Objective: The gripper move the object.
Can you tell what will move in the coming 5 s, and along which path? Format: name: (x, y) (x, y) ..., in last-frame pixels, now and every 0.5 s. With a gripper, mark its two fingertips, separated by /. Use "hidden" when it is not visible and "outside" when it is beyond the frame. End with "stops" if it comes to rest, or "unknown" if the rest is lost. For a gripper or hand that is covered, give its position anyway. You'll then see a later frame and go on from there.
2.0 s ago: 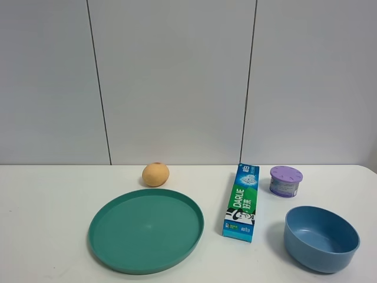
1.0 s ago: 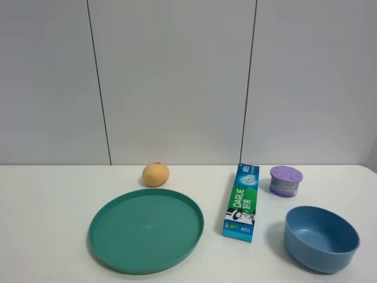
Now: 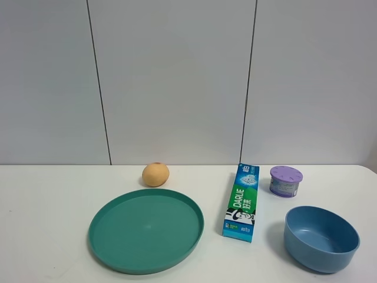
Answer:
purple lidded air freshener tub: (286, 181) (286, 181) (286, 181) (286, 181) (286, 181) (286, 181) (286, 181) (286, 181) (289, 180) (296, 142) (226, 26)
black two-finger gripper: outside outside outside (318, 122)/(367, 126) (280, 154)/(325, 158) (270, 166)/(311, 169) (268, 175)/(307, 178) (266, 179)/(306, 182) (271, 183)/(306, 185) (276, 148)/(310, 149) (201, 29)/(243, 34)

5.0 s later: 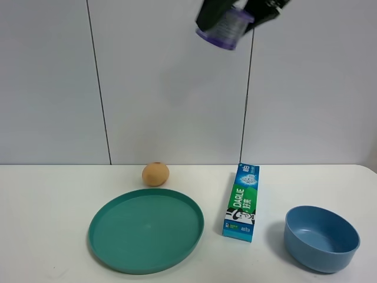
purple lidded air freshener tub: (226, 26) (87, 45) (55, 167) (54, 192) (57, 208) (60, 217) (61, 220) (62, 223) stops
black two-finger gripper: (201, 29)/(243, 34) (58, 54)/(107, 53) (32, 181)/(71, 167) (37, 212)/(68, 192) (43, 230)/(70, 209) (46, 239)/(71, 218) (47, 242)/(72, 221) (42, 229)/(68, 208) (35, 193)/(56, 178) outside outside

